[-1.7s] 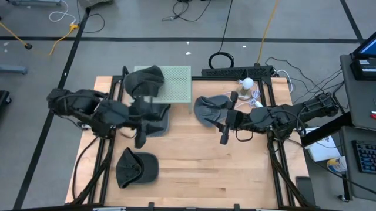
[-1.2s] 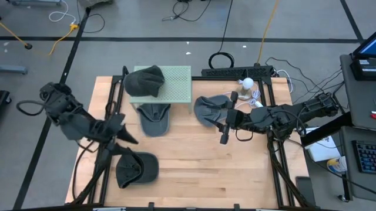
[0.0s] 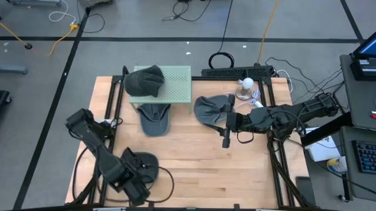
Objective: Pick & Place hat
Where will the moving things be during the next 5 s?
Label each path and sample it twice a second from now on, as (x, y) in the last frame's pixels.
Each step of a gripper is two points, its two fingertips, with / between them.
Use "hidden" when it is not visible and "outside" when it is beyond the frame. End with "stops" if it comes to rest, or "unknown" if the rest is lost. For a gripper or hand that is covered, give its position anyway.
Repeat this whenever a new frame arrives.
black baseball cap: (137, 168) (137, 168) (137, 168) (137, 169) (135, 173) (132, 179) (129, 185) (145, 172) (165, 155) (180, 145) (187, 144)
robot's left gripper: (140, 180)/(141, 189) (140, 180)/(142, 188) (140, 177)/(143, 185) (138, 180)/(139, 186) (138, 182)/(138, 183) (138, 182)/(138, 182) (131, 181)/(131, 182) (145, 162)/(145, 163) (154, 139)/(154, 139) (166, 135)/(166, 136) (168, 132)/(168, 132)
robot's right gripper: (203, 123)/(205, 113) (203, 123)/(205, 113) (203, 123)/(205, 113) (204, 124)/(205, 114) (204, 124)/(205, 114) (204, 127)/(204, 117) (204, 128)/(204, 118) (203, 126)/(203, 116) (202, 125)/(203, 114) (207, 132)/(202, 123) (208, 131)/(208, 130)

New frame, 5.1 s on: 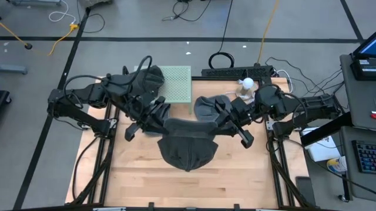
black baseball cap: (188, 144) (204, 144) (213, 158) (210, 160) (207, 155) (201, 154) (197, 134) (201, 109) (202, 103) stops
robot's left gripper: (169, 131)/(168, 133) (170, 126)/(166, 131) (178, 121)/(172, 127) (188, 135)/(184, 141) (190, 141)/(188, 145) (188, 139)/(188, 139) (180, 121)/(180, 121) (180, 93)/(180, 92) (180, 87)/(180, 87) stops
robot's right gripper: (208, 131)/(208, 130) (221, 135)/(221, 135) (219, 141)/(219, 141) (214, 141)/(214, 141) (212, 137)/(212, 137) (211, 128)/(209, 127) (231, 108)/(225, 102) (240, 100)/(237, 90) (237, 105)/(234, 94) (234, 116)/(229, 102) (222, 108)/(220, 94)

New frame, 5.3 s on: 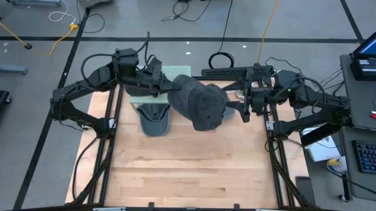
black baseball cap: (199, 103) (202, 98) (204, 96) (205, 100) (201, 105) (188, 109) (183, 113) (184, 118) (178, 124) (177, 129) (177, 128)
robot's left gripper: (180, 88)/(180, 88) (180, 89)/(180, 89) (181, 80)/(180, 78) (181, 74)/(181, 75) (181, 74)/(182, 76) (180, 86)/(181, 87) (180, 99)/(182, 101) (176, 106)/(178, 107) (176, 112)/(179, 112) stops
robot's right gripper: (221, 103)/(221, 90) (221, 92)/(221, 92) (235, 83)/(235, 83) (239, 79)/(239, 79) (211, 87)/(211, 87) (194, 94)/(194, 94) (190, 92)/(190, 92) (189, 100)/(189, 100) (183, 107)/(183, 107) (180, 113)/(180, 113) (181, 112)/(181, 112)

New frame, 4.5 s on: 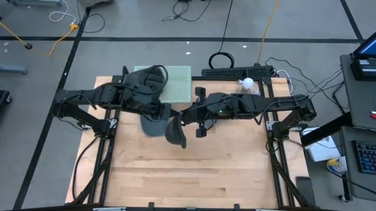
black baseball cap: (177, 129) (177, 128) (177, 127) (176, 124) (176, 123) (179, 121) (174, 114) (157, 101) (146, 91) (139, 82) (135, 68)
robot's left gripper: (175, 112)/(180, 113) (176, 113)/(180, 115) (177, 117)/(180, 120) (178, 117)/(183, 119) (180, 116)/(181, 116) (178, 118)/(178, 118) (166, 111)/(166, 111) (153, 100)/(153, 100) (137, 90)/(137, 90) (133, 76)/(133, 76) (129, 61)/(129, 61)
robot's right gripper: (180, 113)/(180, 113) (181, 112)/(181, 112) (181, 111)/(181, 111) (181, 110)/(181, 110) (181, 112)/(181, 112) (190, 114)/(190, 108) (201, 113)/(201, 102) (206, 113)/(205, 102) (205, 111)/(205, 100) (206, 107)/(206, 97) (206, 103)/(206, 93)

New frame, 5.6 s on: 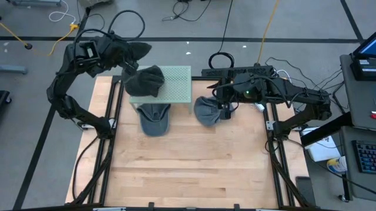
black baseball cap: (135, 62) (134, 66) (136, 72) (140, 76) (143, 78) stops
robot's left gripper: (125, 53)/(125, 53) (127, 57)/(127, 57) (133, 65)/(133, 65) (141, 68)/(141, 68) (153, 75)/(153, 75) (152, 79)/(152, 79) (150, 78)/(155, 82) (152, 82)/(158, 86) (150, 83)/(157, 86) (147, 85)/(153, 89) (139, 90)/(145, 92)
robot's right gripper: (206, 99)/(207, 89) (206, 97)/(207, 87) (207, 97)/(207, 87) (207, 97)/(208, 87) (206, 97)/(207, 88) (203, 104)/(203, 95) stops

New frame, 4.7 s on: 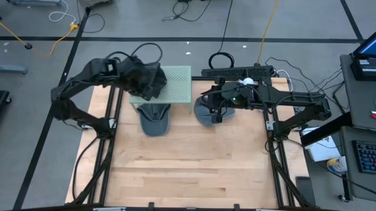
blue-grey baseball cap: (154, 117) (154, 117) (154, 117) (154, 117) (154, 117) (154, 117) (154, 117) (154, 117) (156, 117) (160, 122) (166, 139)
robot's left gripper: (146, 88)/(152, 91) (131, 90)/(137, 92) (128, 102)/(135, 103) (128, 121)/(135, 121) (130, 133)/(137, 132) (132, 134)/(139, 133) (138, 131)/(144, 129) (143, 126)/(149, 125) (144, 128)/(148, 127) (146, 131)/(147, 130) (151, 143)/(151, 143)

